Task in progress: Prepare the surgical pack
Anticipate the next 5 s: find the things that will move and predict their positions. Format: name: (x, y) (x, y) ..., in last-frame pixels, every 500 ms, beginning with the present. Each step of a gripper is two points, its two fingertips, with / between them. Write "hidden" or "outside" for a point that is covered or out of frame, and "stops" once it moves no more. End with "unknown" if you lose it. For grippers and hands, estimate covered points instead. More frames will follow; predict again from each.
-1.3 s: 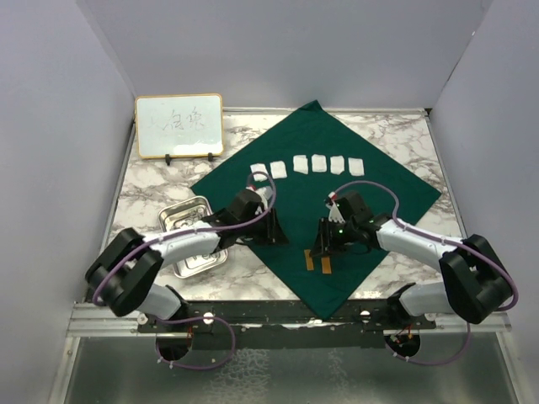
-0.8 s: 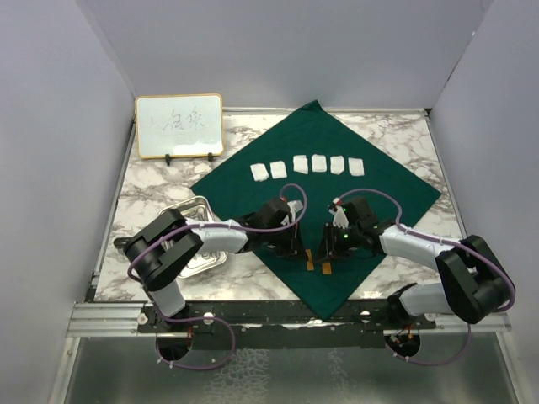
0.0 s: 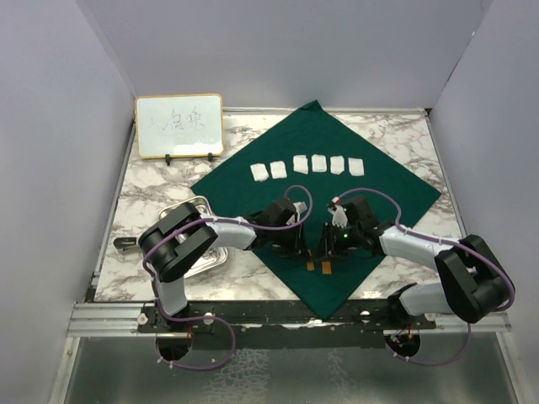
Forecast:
tan adhesive bandage: (310, 260) (310, 259) (309, 258) (309, 257) (301, 242) (293, 227) (284, 220) (275, 219) hidden hidden hidden
robot's left gripper: (310, 260)/(311, 260) (307, 261)/(308, 261) (306, 261)/(306, 261) (297, 245)/(300, 245) (280, 231)/(288, 228) (288, 218)/(293, 216) (290, 217)/(291, 216) (282, 216)/(282, 216) (222, 216)/(222, 216) (188, 223)/(188, 223) (178, 220)/(178, 220)
robot's right gripper: (311, 258)/(315, 259) (312, 260)/(315, 260) (308, 260)/(310, 260) (310, 258)/(310, 258) (297, 235)/(297, 235) (291, 222)/(291, 222) (290, 222)/(290, 222) (290, 224)/(292, 225) (297, 223)/(305, 223) (300, 225)/(308, 224) (302, 231)/(310, 230)

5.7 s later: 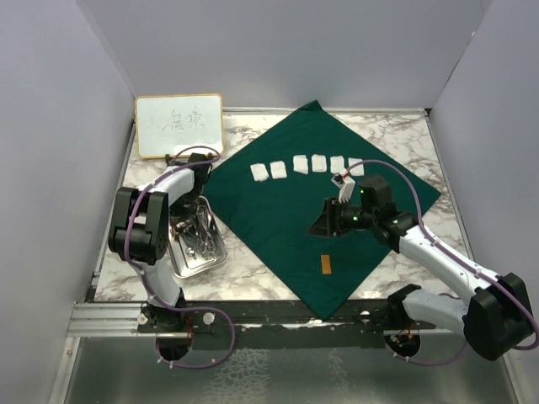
robot's left gripper: (171, 224)/(172, 224) (170, 222)/(178, 222) (223, 207)/(237, 203) (295, 249)/(304, 248) (319, 264)/(322, 264) (322, 265)/(323, 265) (321, 264)/(322, 264) stops
robot's right gripper: (307, 231)/(315, 229) (308, 232)/(316, 230) (312, 235)/(321, 234) (326, 245)/(335, 247) (331, 260)/(338, 262) (329, 263)/(334, 264) (327, 263)/(332, 264) (323, 263)/(328, 264) (326, 261)/(331, 263) (320, 259)/(327, 261) (319, 262)/(325, 265)

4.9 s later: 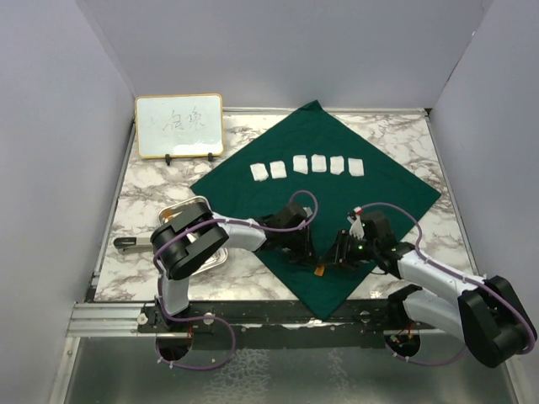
tan adhesive bandage: (321, 266) (320, 266) (320, 266) (320, 266) (319, 265) (319, 265) (320, 265) (321, 265) (322, 265) (323, 265) (316, 251)
robot's left gripper: (318, 265)/(318, 265) (317, 265)/(318, 265) (317, 265)/(318, 265) (317, 265)/(318, 265) (315, 266)/(317, 265) (315, 265)/(317, 264) (317, 265)/(319, 264) (319, 266)/(321, 265) (320, 265)/(322, 265) (318, 265)/(322, 264) (277, 218)/(290, 216)
robot's right gripper: (319, 262)/(325, 264) (317, 260)/(322, 263) (317, 259)/(322, 262) (318, 263)/(323, 265) (317, 262)/(322, 265) (316, 262)/(322, 265) (318, 263)/(324, 266) (319, 264)/(324, 266) (322, 264)/(325, 266) (324, 264)/(325, 265) (321, 254)/(321, 254)

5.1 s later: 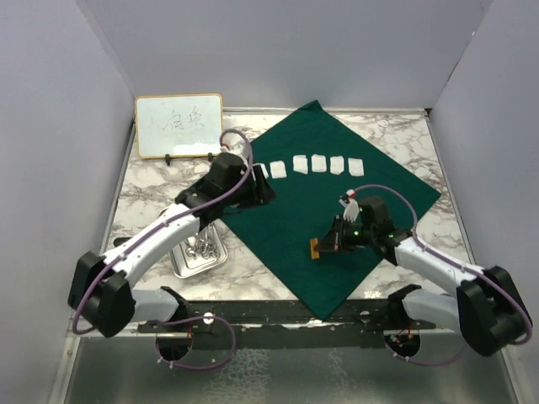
tan adhesive bandage: (315, 248) (240, 219) (189, 215) (185, 218) stops
robot's left gripper: (262, 198)/(276, 196) (218, 175)/(239, 173) (195, 175)/(219, 173) (194, 178)/(219, 177) (194, 181)/(218, 179) (208, 190)/(233, 186) (231, 187)/(250, 181) (249, 177)/(262, 169) (250, 178)/(257, 173) (251, 173)/(257, 169) (251, 173)/(257, 168)
robot's right gripper: (315, 247)/(315, 248) (240, 219)/(240, 219) (185, 214)/(186, 214) (183, 216)/(184, 216) (189, 203)/(195, 201) (278, 189)/(287, 189) (326, 181)/(341, 182) (338, 178)/(358, 177) (342, 178)/(362, 176) stops

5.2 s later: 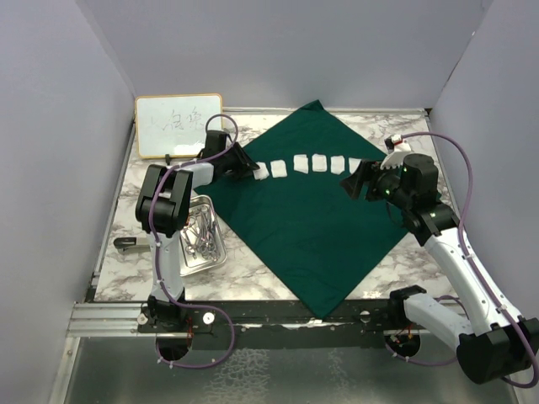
white gauze square: (260, 171) (260, 171) (260, 171) (260, 169) (266, 164) (276, 163) (278, 166) stops
robot's left gripper: (251, 172)/(257, 167) (254, 170)/(257, 167) (254, 170)/(255, 169) (255, 165)/(255, 165) (261, 155)/(261, 155) (273, 160)/(273, 160) (275, 160)/(275, 160) (275, 163)/(275, 163) (276, 164)/(276, 164) (274, 169)/(275, 169) (274, 170)/(274, 170)

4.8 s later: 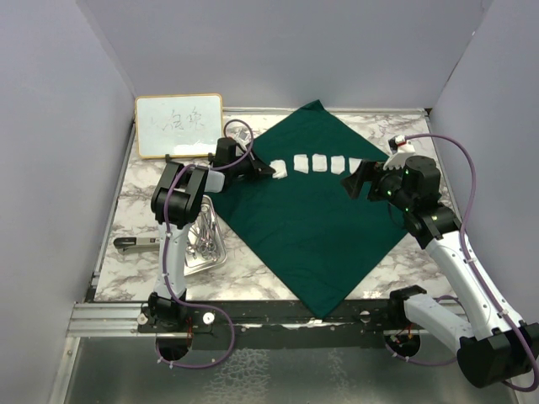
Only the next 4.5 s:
robot's left gripper: (274, 171)/(274, 171) (275, 167)/(275, 167) (273, 167)/(273, 167) (272, 167)/(272, 166) (272, 167)/(273, 166) (264, 165)/(272, 162) (270, 171)/(276, 169) (271, 173)/(277, 170) (274, 171)/(279, 169) (276, 171)/(278, 170)

